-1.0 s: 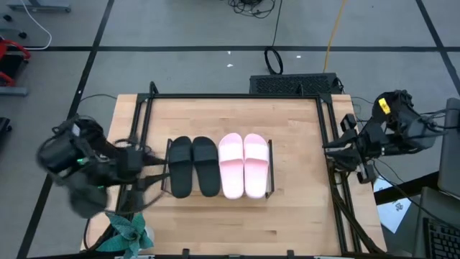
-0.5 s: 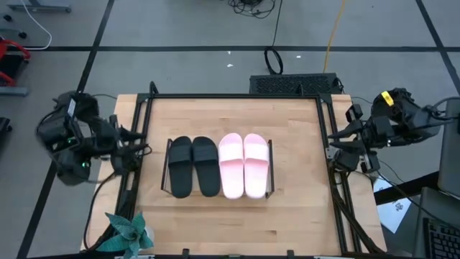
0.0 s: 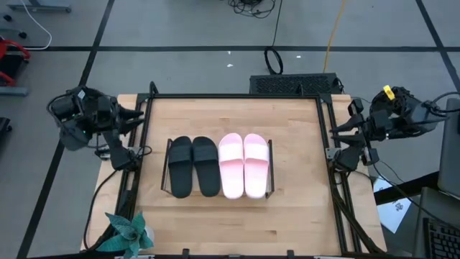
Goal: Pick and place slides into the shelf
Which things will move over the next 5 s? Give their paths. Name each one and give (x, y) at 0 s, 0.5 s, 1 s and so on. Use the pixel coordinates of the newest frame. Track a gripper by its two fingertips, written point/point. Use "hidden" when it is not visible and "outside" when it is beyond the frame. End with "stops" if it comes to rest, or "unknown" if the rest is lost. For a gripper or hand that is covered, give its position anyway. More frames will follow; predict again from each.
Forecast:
robot's left gripper: (146, 116)/(147, 123) (148, 108)/(148, 114) (153, 111)/(152, 117) (156, 121)/(155, 127) (157, 125)/(156, 130) (157, 124)/(156, 130) (157, 124)/(156, 131) (157, 134)/(156, 139) (167, 163)/(165, 168) (167, 141)/(166, 148) (167, 131)/(167, 137)
robot's right gripper: (330, 140)/(329, 134) (334, 125)/(333, 120) (326, 137)/(325, 132) (317, 157)/(316, 153) (307, 157)/(306, 153) (295, 148)/(294, 144) (293, 145)/(291, 142) (287, 143)/(286, 140) (291, 143)/(288, 140) (296, 152)/(293, 149) (298, 154)/(295, 151)

